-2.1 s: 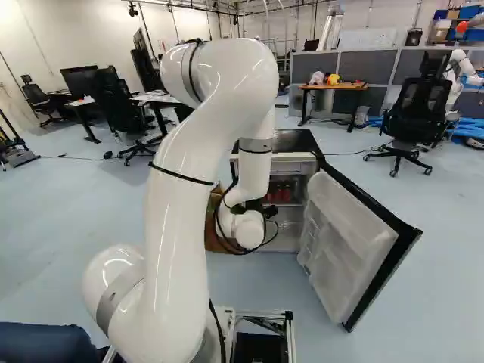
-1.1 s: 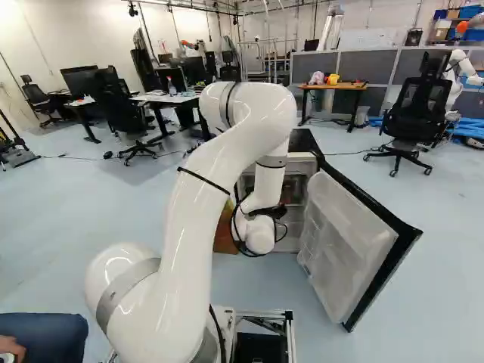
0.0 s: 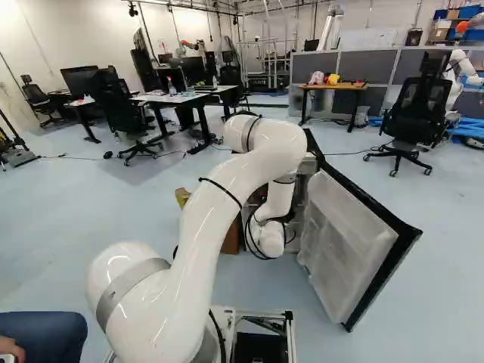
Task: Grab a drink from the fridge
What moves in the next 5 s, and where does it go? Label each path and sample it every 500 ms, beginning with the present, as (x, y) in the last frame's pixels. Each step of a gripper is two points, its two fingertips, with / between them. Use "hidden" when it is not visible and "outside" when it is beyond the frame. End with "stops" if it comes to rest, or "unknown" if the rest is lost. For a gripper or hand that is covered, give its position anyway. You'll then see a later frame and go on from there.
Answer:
robot gripper: (264, 223)/(289, 225) (265, 219)/(289, 221) (265, 216)/(289, 217) (266, 213)/(290, 215) (268, 211)/(292, 213) (268, 210)/(293, 211) stops

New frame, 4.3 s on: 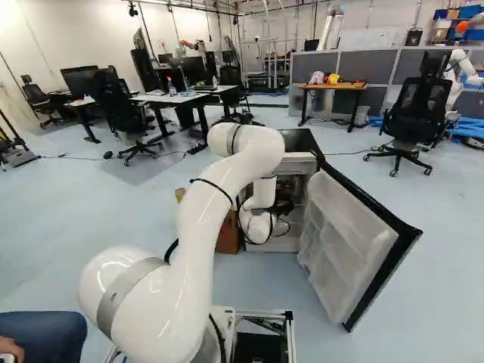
robot gripper: (268, 209)/(293, 211) (269, 207)/(294, 209) (270, 205)/(295, 207) (271, 203)/(296, 205) (272, 202)/(296, 203) (273, 200)/(296, 202) (273, 199)/(297, 200) (275, 197)/(299, 199) (276, 196)/(298, 197) (278, 196)/(296, 197) (281, 195)/(293, 196)

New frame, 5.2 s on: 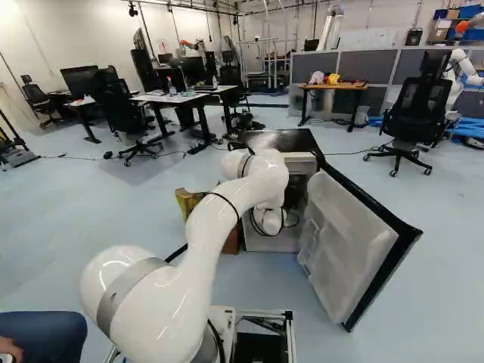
red soda can: hidden hidden hidden (287, 200) (285, 200) (283, 199) (282, 196) (281, 196) (279, 196) (278, 195) (278, 190)
robot gripper: (281, 195)/(292, 196) (282, 197)/(292, 197) (282, 198)/(293, 199) (282, 200)/(293, 200) (280, 200)/(291, 200) (277, 198)/(289, 199) (276, 196)/(288, 197) (275, 196)/(287, 197) (273, 196)/(286, 197) (271, 195)/(285, 196) (271, 190)/(284, 191)

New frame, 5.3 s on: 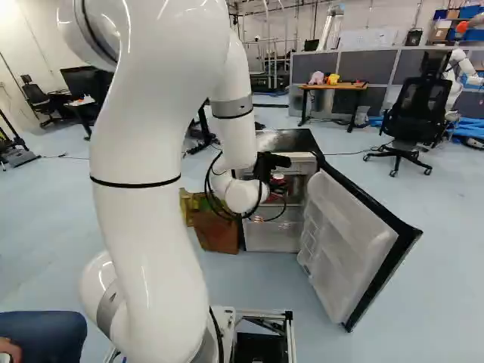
red soda can: (278, 187) (277, 185) (277, 178) (277, 171) (276, 164) (276, 157) (275, 150) (274, 144) (273, 143) stops
robot gripper: (271, 188)/(284, 188) (270, 185)/(284, 185) (270, 178)/(284, 178) (270, 170)/(284, 171) (269, 163)/(284, 164) (269, 156)/(283, 157) (268, 148)/(283, 149) (267, 142)/(282, 143) (266, 140)/(281, 141) (265, 138)/(279, 138) (264, 136)/(278, 137)

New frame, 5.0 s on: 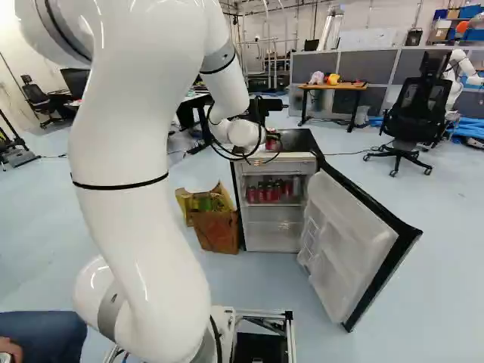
robot gripper: (264, 136)/(278, 137) (263, 136)/(276, 137) (262, 135)/(275, 136) (262, 136)/(275, 136) (262, 136)/(275, 137) (258, 136)/(279, 136) (255, 136)/(282, 137) (255, 139)/(284, 140) (258, 139)/(288, 141) (267, 137)/(298, 139) (282, 138)/(311, 141)

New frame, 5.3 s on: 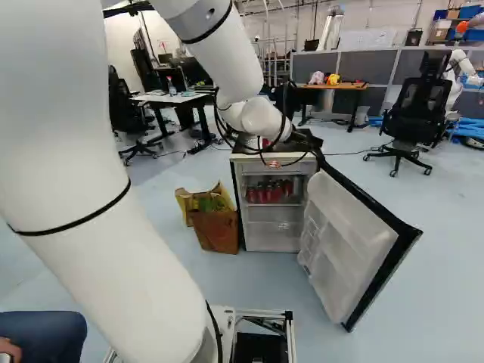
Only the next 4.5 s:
robot gripper: (294, 140)/(321, 144) (315, 148)/(334, 153) (333, 154)/(344, 160) (349, 164)/(357, 157) (364, 171)/(371, 159) (379, 174)/(386, 163) (389, 178)/(398, 166) (394, 181)/(402, 170) (397, 185)/(406, 174) (396, 192)/(407, 181)

